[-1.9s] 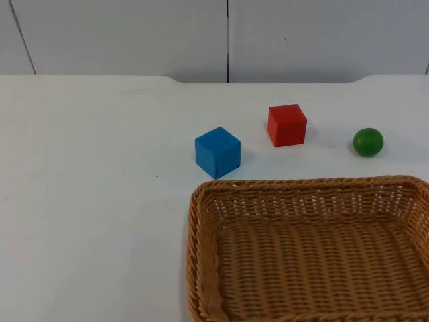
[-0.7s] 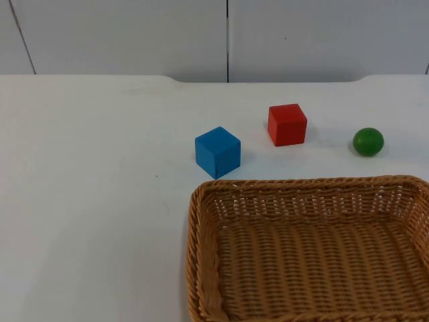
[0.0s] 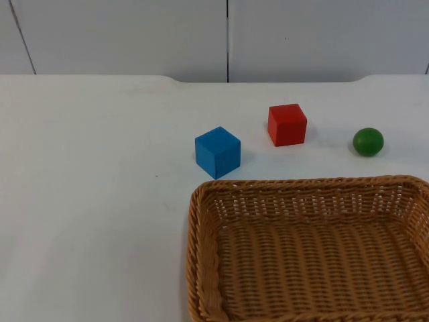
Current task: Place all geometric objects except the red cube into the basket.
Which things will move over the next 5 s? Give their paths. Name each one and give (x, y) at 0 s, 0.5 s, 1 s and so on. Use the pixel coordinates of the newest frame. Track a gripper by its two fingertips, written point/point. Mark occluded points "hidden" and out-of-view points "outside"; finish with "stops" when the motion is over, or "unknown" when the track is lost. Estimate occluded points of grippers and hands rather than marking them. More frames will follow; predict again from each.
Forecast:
blue cube: (218, 152) (218, 152) (218, 152) (218, 152) (218, 152) (217, 138) (221, 59) (251, 87) (253, 177) (256, 216) (261, 241)
left gripper: outside (70, 138)/(0, 115) (169, 123)/(108, 95) (226, 146)/(175, 111) (235, 172)/(188, 136) (228, 156)/(199, 131) (236, 74)/(200, 57) (267, 105)/(227, 82) (267, 197)/(232, 170) (274, 233)/(226, 199) (285, 254)/(220, 212)

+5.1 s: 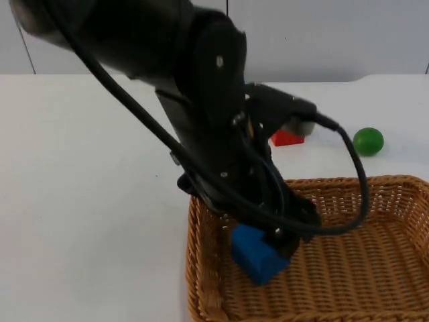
green ball: (368, 142) (368, 142) (368, 142) (368, 142) (368, 142) (368, 142) (368, 142) (369, 142) (370, 142) (408, 83) hidden
left gripper: (287, 258)/(219, 214) (273, 193)/(200, 150) (135, 182)/(55, 161) (49, 200)/(0, 182) (15, 224)/(0, 210) (7, 223)/(0, 209) (3, 226)/(0, 212) stops
right gripper: outside outside outside outside outside outside (351, 129)/(379, 105) (352, 136)/(376, 114) (354, 147)/(370, 131) (392, 90)/(407, 74) (406, 78)/(419, 61)

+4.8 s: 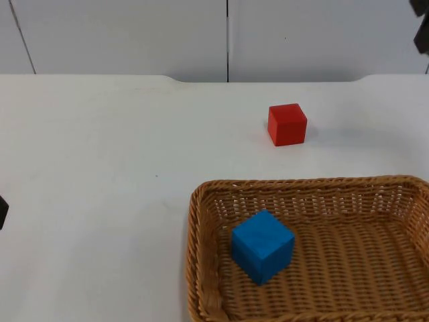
green ball: hidden (398, 134) (384, 172) (372, 227) (375, 267) (382, 293) stops
right gripper: (419, 50)/(428, 35) (386, 119)/(403, 99) (362, 188)/(379, 162) (349, 244)/(365, 211) (352, 221)/(372, 179) (359, 165)/(385, 114) outside outside outside outside outside

